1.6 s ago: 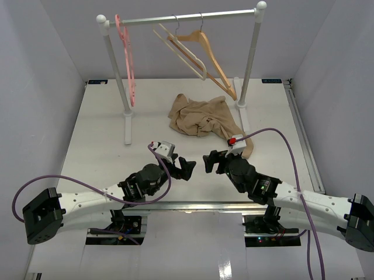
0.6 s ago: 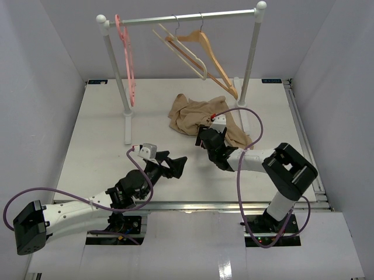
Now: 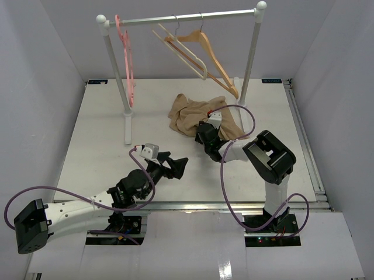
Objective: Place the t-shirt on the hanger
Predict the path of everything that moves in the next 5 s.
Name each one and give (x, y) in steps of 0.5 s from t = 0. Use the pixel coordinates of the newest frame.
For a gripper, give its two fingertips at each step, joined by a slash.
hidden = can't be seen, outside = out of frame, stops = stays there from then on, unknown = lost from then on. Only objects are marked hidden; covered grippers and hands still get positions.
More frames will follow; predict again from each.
tan t-shirt: (205, 118) (215, 135) (225, 153) (227, 155) (218, 153) (202, 146) (200, 143) (198, 149) (193, 153) (188, 156) (189, 155)
robot's left gripper: (170, 152)/(187, 158) (172, 153)/(189, 159) (180, 155)/(194, 160) (198, 162)/(198, 162) (190, 144)/(190, 144) (168, 116)/(168, 116) (157, 113)/(157, 113) (153, 118)/(153, 118) (161, 132)/(161, 132) (167, 117)/(179, 118) (170, 144)/(182, 146)
robot's right gripper: (199, 132)/(208, 133) (215, 149)/(215, 149) (227, 164)/(228, 164) (229, 164)/(230, 164) (230, 164)/(231, 164) (237, 148)/(238, 148) (243, 135)/(244, 135) (241, 142)/(242, 142) (228, 150)/(229, 150) (218, 150)/(231, 148) (219, 160)/(232, 159)

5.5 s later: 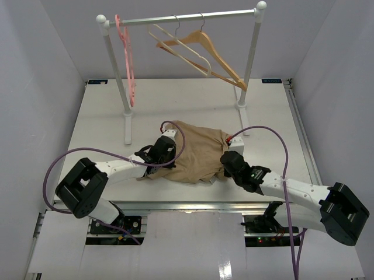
tan t-shirt: (189, 155) (191, 150) (194, 146) (195, 146) (194, 145) (194, 145) (194, 145) (195, 145) (196, 146) stops
robot's left gripper: (174, 160)/(174, 160) (170, 125)/(170, 125) (166, 133)/(177, 135) (175, 151)/(187, 155) (173, 163)/(184, 166) (176, 168)/(186, 171) (177, 165)/(186, 167) (182, 157)/(182, 157) (175, 159)/(175, 159) (172, 164)/(172, 164) (173, 163)/(173, 163)
robot's right gripper: (226, 165)/(228, 164) (230, 149)/(230, 149) (227, 150)/(227, 150) (226, 149)/(226, 149) (227, 149)/(227, 149) (227, 148)/(227, 148) (228, 148)/(228, 148) (234, 148)/(234, 148) (234, 144)/(236, 144) (231, 129)/(245, 129) (230, 84)/(246, 79)

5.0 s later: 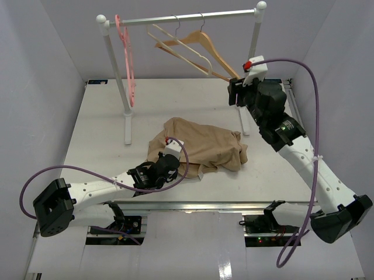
wooden hanger: (204, 55) (204, 55) (204, 55) (204, 55) (204, 55) (204, 56) (203, 56) (206, 53) (215, 56) (231, 99) (238, 133)
robot's left gripper: (173, 163)/(173, 163) (174, 163)/(174, 163) (175, 164)/(175, 164) (176, 165)/(176, 165) (176, 166)/(176, 166) (177, 167)/(177, 167) (177, 167)/(177, 167) (178, 168)/(178, 168) (177, 168)/(177, 168) (176, 166)/(176, 166) (175, 154)/(175, 154)
robot's right gripper: (229, 87)/(244, 83) (223, 79)/(237, 69) (219, 70)/(231, 60) (216, 69)/(227, 59) (214, 66)/(222, 58) (207, 62)/(213, 56) (208, 60)/(210, 58) (209, 57)/(211, 56) (217, 53)/(219, 52) (233, 100)/(235, 99) (239, 142)/(241, 141)

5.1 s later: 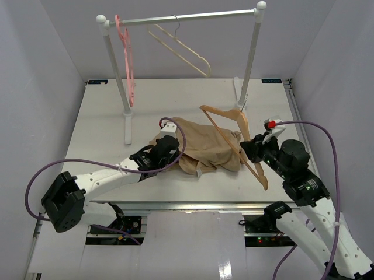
tan t-shirt: (200, 146) (200, 146) (199, 146) (198, 146) (198, 146) (198, 146) (198, 146) (195, 146) (191, 146) (188, 148) (185, 150)
wooden hanger: (238, 137) (239, 154) (236, 163) (233, 165) (232, 166) (229, 167) (225, 166) (219, 160) (208, 155) (198, 153) (194, 151)
robot's left gripper: (174, 152)/(174, 152) (175, 144)/(175, 144) (176, 141)/(176, 141) (176, 140)/(176, 140) (174, 139)/(174, 139) (174, 139)/(174, 139) (175, 139)/(175, 139) (177, 136)/(177, 136) (188, 133)/(188, 133) (193, 136)/(193, 136) (182, 125)/(192, 131)
robot's right gripper: (241, 143)/(242, 142) (242, 164)/(244, 164) (241, 169)/(243, 168) (236, 169)/(237, 169) (240, 173)/(242, 172) (236, 176)/(237, 175) (231, 170)/(232, 170) (224, 169)/(225, 168) (217, 160)/(218, 159) (203, 159)/(204, 158) (205, 157)/(206, 155)

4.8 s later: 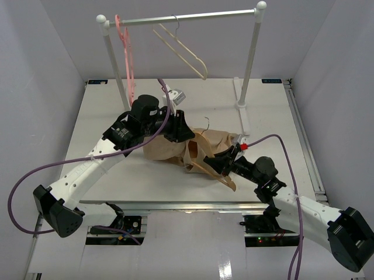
tan t-shirt: (188, 149) (182, 152) (182, 156) (182, 158) (180, 159) (177, 162) (175, 165) (175, 166) (174, 170) (172, 166) (170, 162)
wooden hanger: (196, 152) (191, 150) (191, 155) (190, 160) (188, 164) (184, 164) (182, 163) (181, 163) (177, 165) (169, 154) (164, 146)
robot's left gripper: (190, 132)/(194, 135) (169, 116)/(182, 123) (167, 122)/(175, 135) (177, 142)/(177, 157) (177, 150)/(177, 158) (184, 159)/(183, 162) (187, 157)/(186, 161) (188, 158)/(188, 161) (185, 157)/(186, 160) (173, 141)/(175, 142) (164, 136)/(167, 136)
robot's right gripper: (204, 158)/(204, 157) (209, 158)/(210, 156) (211, 166)/(212, 164) (209, 169)/(210, 167) (209, 172)/(209, 170) (203, 170)/(203, 168) (199, 170)/(199, 168) (196, 169)/(197, 167) (199, 154)/(203, 145) (206, 139)/(213, 134) (194, 156)/(198, 154)

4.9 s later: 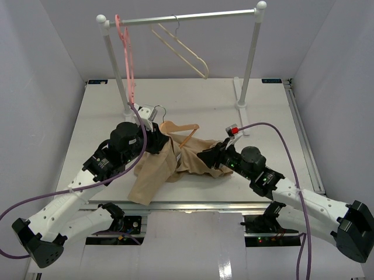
tan t-shirt: (171, 162) (170, 162) (169, 162) (169, 162) (168, 162) (161, 170) (159, 174) (160, 176) (162, 175) (167, 171) (173, 166)
wooden hanger: (164, 146) (164, 145) (163, 145) (163, 145) (161, 147) (159, 154) (160, 159) (161, 162) (163, 163) (167, 159) (174, 155)
robot's left gripper: (165, 136)/(167, 137) (164, 135)/(167, 136) (163, 134)/(166, 135) (162, 135)/(165, 136) (161, 135)/(164, 136) (158, 144)/(161, 146) (158, 151)/(160, 154) (159, 156)/(161, 159) (160, 158)/(162, 162) (164, 157)/(166, 160) (168, 154)/(169, 157)
robot's right gripper: (197, 154)/(202, 151) (185, 165)/(188, 163) (178, 162)/(183, 160) (175, 159)/(179, 158) (181, 162)/(181, 162) (204, 143)/(204, 143) (207, 145)/(207, 145) (215, 140)/(215, 140) (219, 137)/(219, 137) (224, 132)/(224, 132) (232, 124)/(232, 124)

